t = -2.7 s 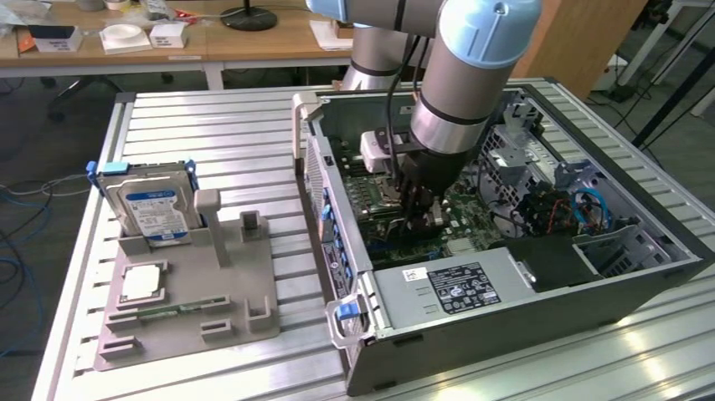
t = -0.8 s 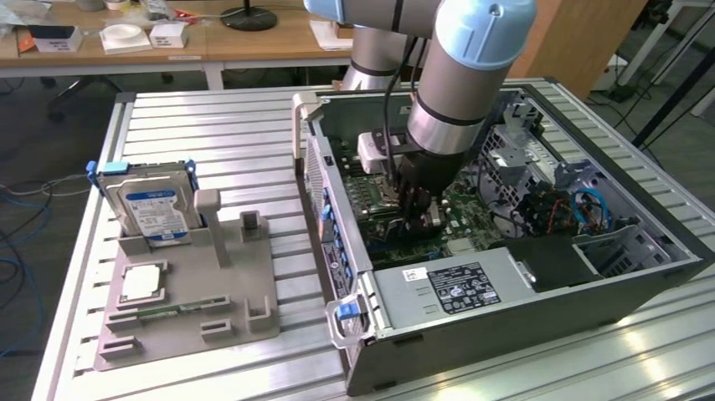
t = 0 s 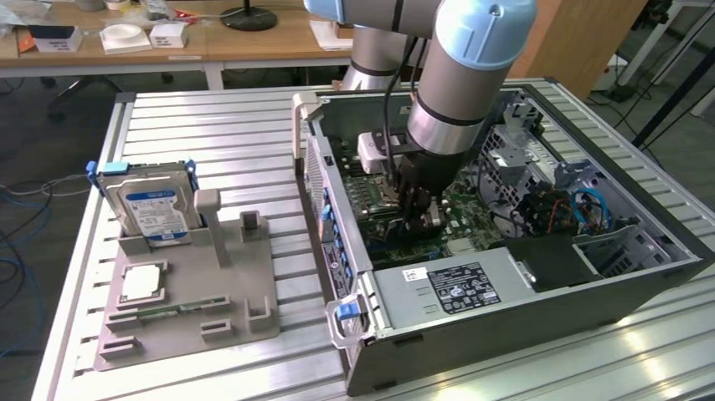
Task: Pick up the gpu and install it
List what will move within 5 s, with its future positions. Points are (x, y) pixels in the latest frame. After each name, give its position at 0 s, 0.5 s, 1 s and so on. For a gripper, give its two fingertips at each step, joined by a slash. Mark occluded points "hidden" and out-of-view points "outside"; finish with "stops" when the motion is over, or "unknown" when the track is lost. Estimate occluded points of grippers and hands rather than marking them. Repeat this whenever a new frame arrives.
gripper: (400, 223)/(403, 232) (398, 221)/(403, 234) (398, 217)/(405, 237) (400, 206)/(409, 229) (402, 199)/(411, 222) (404, 205)/(409, 217) (406, 210)/(407, 212) (406, 211)/(406, 212) (405, 214)/(405, 214) stops

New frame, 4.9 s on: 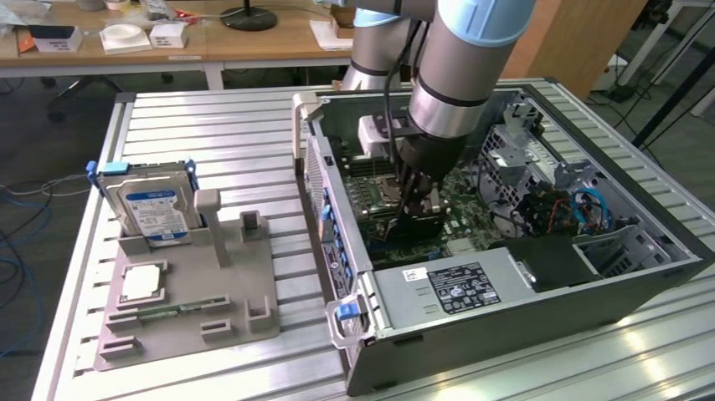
gripper: (402, 217)/(402, 217) (398, 215)/(399, 215) (386, 213)/(386, 213) (372, 214)/(372, 214) (359, 216)/(359, 216) (358, 211)/(358, 212) stops

